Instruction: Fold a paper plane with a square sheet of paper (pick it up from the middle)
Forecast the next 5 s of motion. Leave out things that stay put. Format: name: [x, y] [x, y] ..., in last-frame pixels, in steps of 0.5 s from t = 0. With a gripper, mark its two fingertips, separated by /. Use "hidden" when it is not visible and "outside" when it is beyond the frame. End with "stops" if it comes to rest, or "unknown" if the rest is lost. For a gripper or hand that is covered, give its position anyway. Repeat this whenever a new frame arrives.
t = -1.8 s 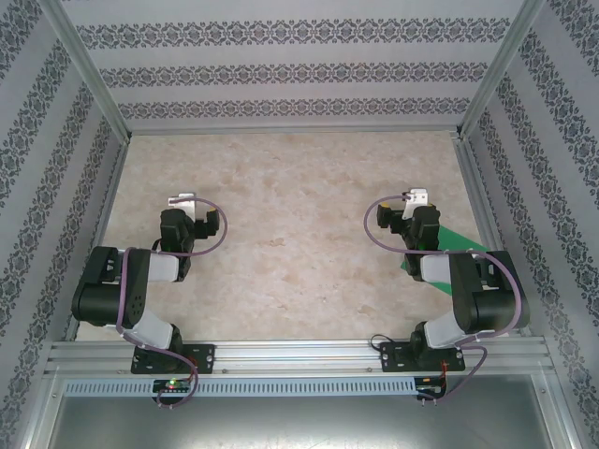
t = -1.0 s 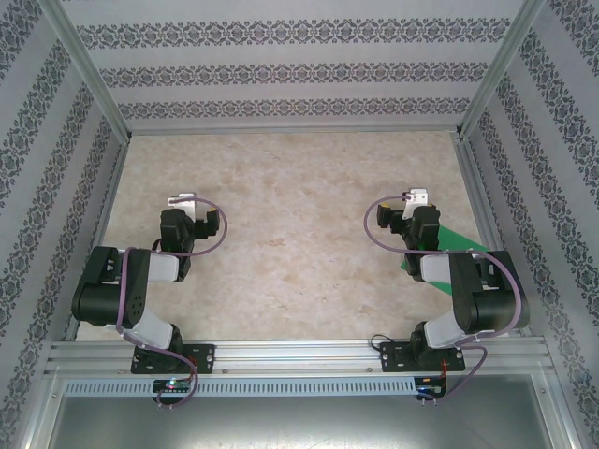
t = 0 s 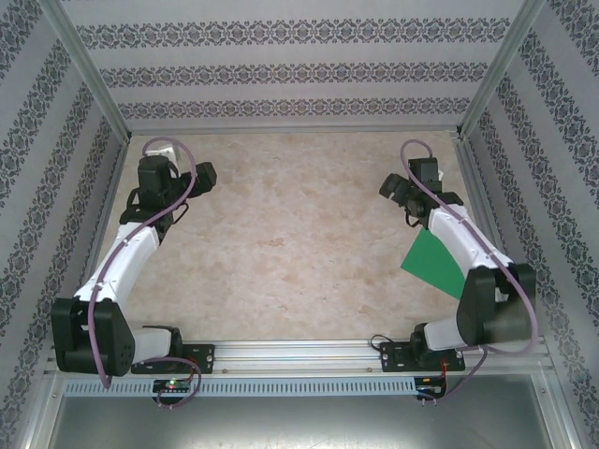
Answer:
green paper sheet: [446, 259] [446, 259] [442, 255] [413, 246] [376, 235] [350, 229] [350, 229] [349, 229] [344, 228] [339, 226] [312, 228]
robot's left gripper: [177, 177]/[208, 169] [195, 196]/[223, 185] [200, 197]/[226, 186] [201, 197]/[228, 186] [202, 198]/[228, 186] [204, 199]/[229, 187] [207, 202]/[232, 189] [209, 203]/[233, 190] [209, 203]/[233, 190] [228, 217]/[248, 201] [255, 233]/[266, 217]
robot's right gripper: [391, 188]/[420, 205] [410, 215]/[433, 238] [409, 229]/[428, 253] [369, 221]/[390, 242] [324, 222]/[347, 239] [320, 215]/[349, 225] [332, 224]/[362, 224] [336, 228]/[364, 228] [337, 228]/[363, 228] [326, 227]/[335, 229] [279, 216]/[283, 219]

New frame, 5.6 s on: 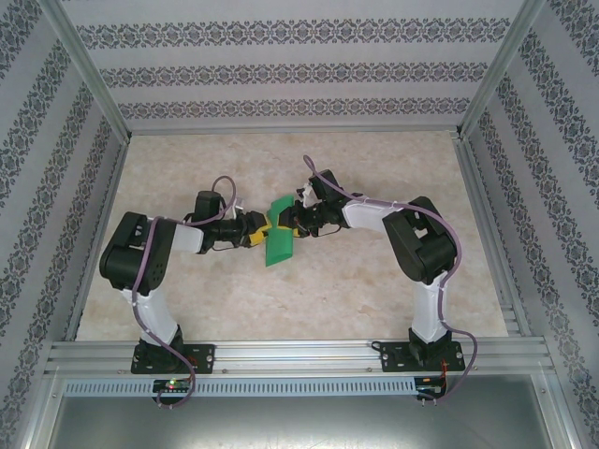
green paper sheet: [280, 230] [281, 229] [283, 230] [285, 236] [290, 238] [295, 239] [298, 242] stops
robot's left gripper: [267, 234]/[272, 225] [273, 230]/[276, 223] [275, 227]/[276, 224] [273, 233]/[273, 233] [277, 240]/[278, 240] [285, 240]/[285, 239] [286, 238]/[286, 237] [268, 228]/[279, 220] [239, 229]/[262, 219] [233, 226]/[261, 218] [254, 232]/[274, 225]
robot's right gripper: [278, 226]/[283, 230] [279, 224]/[283, 229] [280, 225]/[286, 230] [282, 228]/[293, 237] [293, 236]/[308, 243] [299, 233]/[314, 240] [303, 240]/[315, 245] [307, 242]/[316, 246] stops

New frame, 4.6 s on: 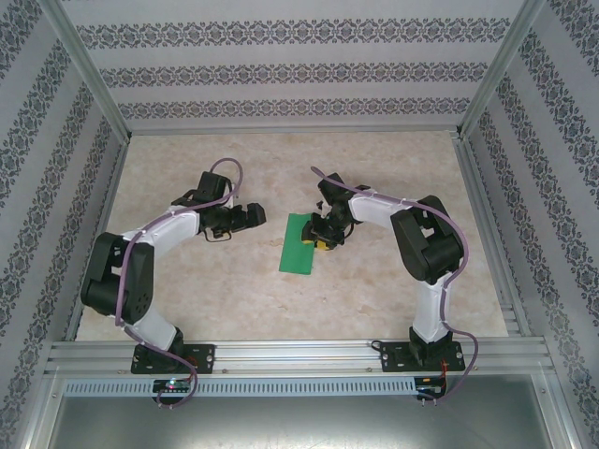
robot's left gripper: [235, 228]/[262, 220] [264, 234]/[283, 228] [290, 240]/[294, 239] [291, 242]/[293, 241] [293, 241]/[295, 240] [291, 246]/[292, 246] stops
robot's right gripper: [307, 244]/[318, 249] [307, 245]/[318, 249] [307, 245]/[318, 249] [307, 245]/[318, 249] [307, 245]/[318, 250] [307, 245]/[318, 250] [318, 247]/[331, 251] [309, 242]/[309, 242] [300, 241]/[300, 241] [303, 245]/[303, 245] [321, 249]/[321, 249]

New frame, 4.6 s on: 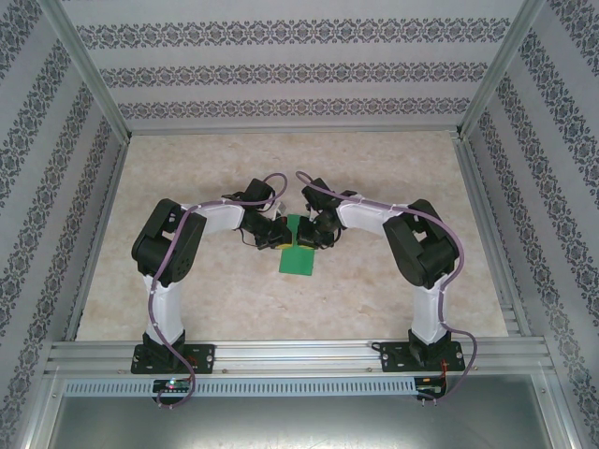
robot's right gripper: [304, 246]/[304, 246] [325, 249]/[325, 249] [306, 243]/[306, 243] [319, 240]/[319, 240] [306, 232]/[306, 232] [324, 223]/[324, 223] [306, 226]/[306, 226] [319, 218]/[319, 218] [319, 220]/[319, 220] [306, 252]/[306, 252] [303, 250]/[303, 250]

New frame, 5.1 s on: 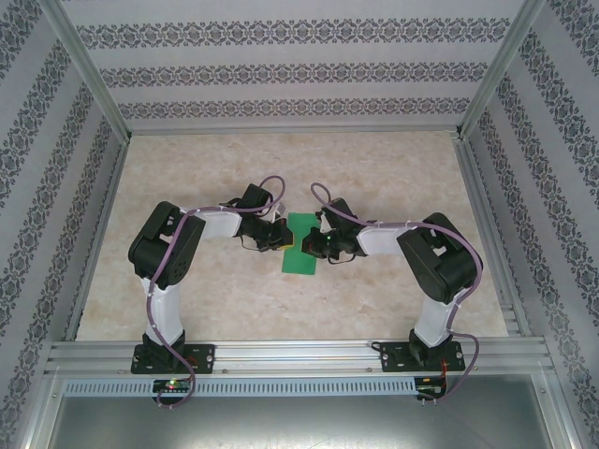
green paper sheet: [301, 243] [302, 244] [303, 244] [303, 244] [295, 243] [287, 243] [282, 242] stops
robot's left gripper: [292, 249]/[292, 249] [292, 249]/[292, 249] [292, 249]/[292, 249] [292, 249]/[293, 249] [293, 247]/[293, 246] [272, 245]/[273, 245] [283, 224]/[284, 223] [290, 227]/[290, 227] [295, 229]/[295, 229] stops
robot's right gripper: [303, 250]/[303, 250] [317, 259]/[317, 259] [300, 255]/[300, 255] [309, 268]/[309, 268] [323, 270]/[323, 270] [295, 229]/[295, 229] [293, 235]/[293, 235] [291, 239]/[291, 239] [292, 241]/[292, 241] stops

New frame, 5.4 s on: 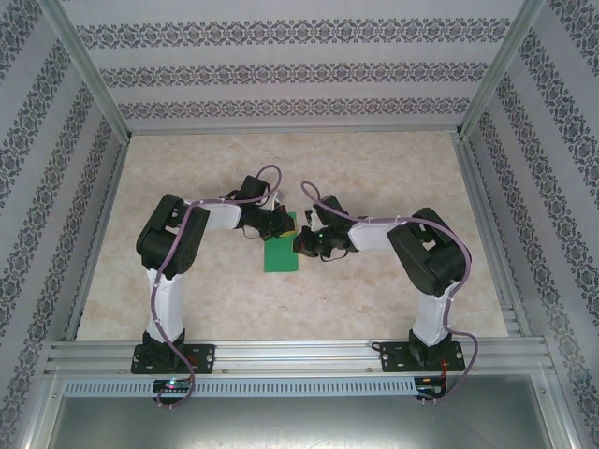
green paper sheet: [281, 242] [281, 243] [281, 243] [283, 246] [287, 250] [289, 252] [290, 253] [290, 254] stops
robot's left gripper: [295, 231]/[295, 231] [295, 232]/[295, 232] [294, 229]/[294, 229] [295, 229]/[295, 229] [296, 231]/[297, 231] [304, 237]/[305, 237] [303, 236]/[303, 235] [295, 219]/[295, 219] [289, 212]/[289, 212] [242, 190]/[261, 184] [219, 217]/[247, 204]
robot's right gripper: [294, 251]/[294, 251] [293, 268]/[293, 268] [296, 259]/[296, 259] [292, 255]/[292, 255] [300, 260]/[300, 260] [303, 261]/[303, 261] [305, 261]/[305, 261] [307, 261]/[307, 261] [306, 265]/[306, 265] [288, 247]/[296, 249] [280, 238]/[288, 239]

